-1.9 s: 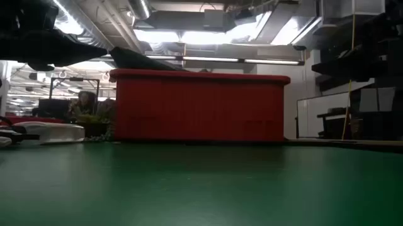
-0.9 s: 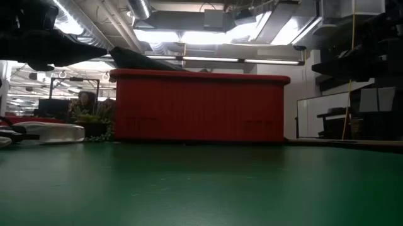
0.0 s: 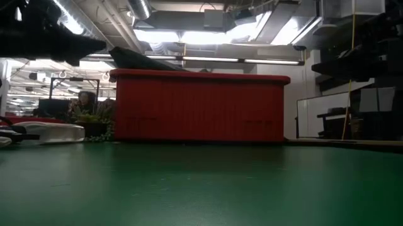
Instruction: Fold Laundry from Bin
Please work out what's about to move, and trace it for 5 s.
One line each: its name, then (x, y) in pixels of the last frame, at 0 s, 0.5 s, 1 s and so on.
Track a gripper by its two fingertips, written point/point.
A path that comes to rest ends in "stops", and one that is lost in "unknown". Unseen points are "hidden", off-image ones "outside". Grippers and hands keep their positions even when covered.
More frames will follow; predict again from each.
dark gray pants: (179, 91) (179, 91) (179, 91) (179, 91) (179, 91) (179, 91) (179, 91) (180, 86) (184, 69) (186, 59) (186, 55)
left gripper: (106, 43)/(105, 48) (98, 3)/(100, 13) (108, 1)/(102, 14) (131, 4)/(125, 11) (133, 18)/(128, 17) (129, 35)/(125, 30) (124, 52)/(119, 49) (139, 39)/(133, 40) (159, 7)/(154, 7) outside outside
right gripper: (312, 67)/(313, 69) (312, 67)/(313, 69) (311, 67)/(312, 69) (309, 68)/(310, 70) (309, 68)/(310, 70) (309, 68)/(310, 70) (309, 68)/(310, 70) (309, 62)/(310, 64) (311, 41)/(312, 43) (309, 22)/(310, 24) (283, 22)/(286, 22)

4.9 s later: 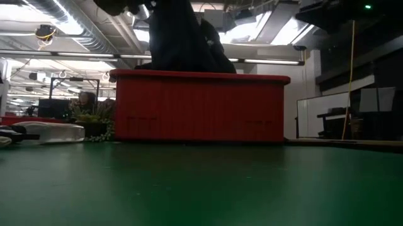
dark gray pants: (186, 55) (186, 55) (187, 55) (188, 55) (192, 54) (199, 51) (213, 46) (226, 42) (237, 40) (239, 43) (239, 45)
right gripper: (295, 15)/(297, 18) (237, 50)/(239, 41) (222, 61)/(224, 54) (210, 68)/(213, 62) (217, 54)/(217, 49) (222, 46)/(220, 41) outside outside outside outside (278, 1)/(274, 3)

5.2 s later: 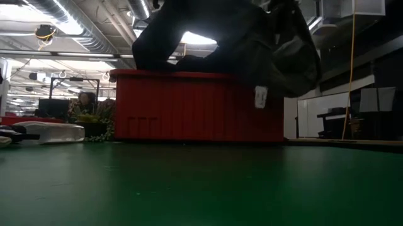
dark gray pants: (238, 46) (215, 69) (212, 72) stops
right gripper: (278, 1)/(274, 3) outside outside (248, 35)/(255, 30) (209, 57)/(211, 49) (202, 74)/(200, 66) (213, 87)/(209, 77) (199, 92)/(196, 80) (186, 103)/(186, 88) (183, 107)/(183, 91) (179, 102)/(179, 91)

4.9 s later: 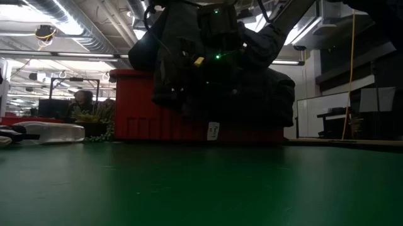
dark gray pants: (212, 72) (212, 72) (212, 72) (216, 70) (227, 65) (246, 54) (262, 48) (272, 50) (274, 56) (249, 74) (224, 88)
right gripper: (179, 103)/(179, 90) (179, 99)/(179, 94) (180, 97)/(180, 94) (191, 69)/(191, 67) (203, 41)/(203, 39) outside outside outside outside outside outside

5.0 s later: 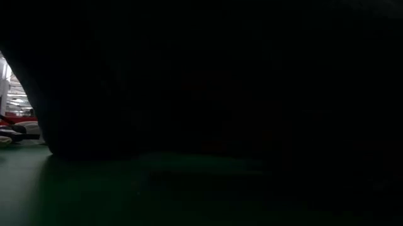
dark gray pants: (224, 88) (224, 91) (201, 113) (201, 113) (201, 113) (201, 113) (201, 117) (200, 123) stops

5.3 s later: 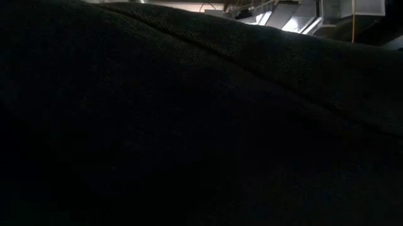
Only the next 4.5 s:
dark gray pants: (198, 122) (198, 122) (198, 122) (198, 122) (198, 122) (200, 130) (202, 133) (203, 130) (203, 130) (202, 126)

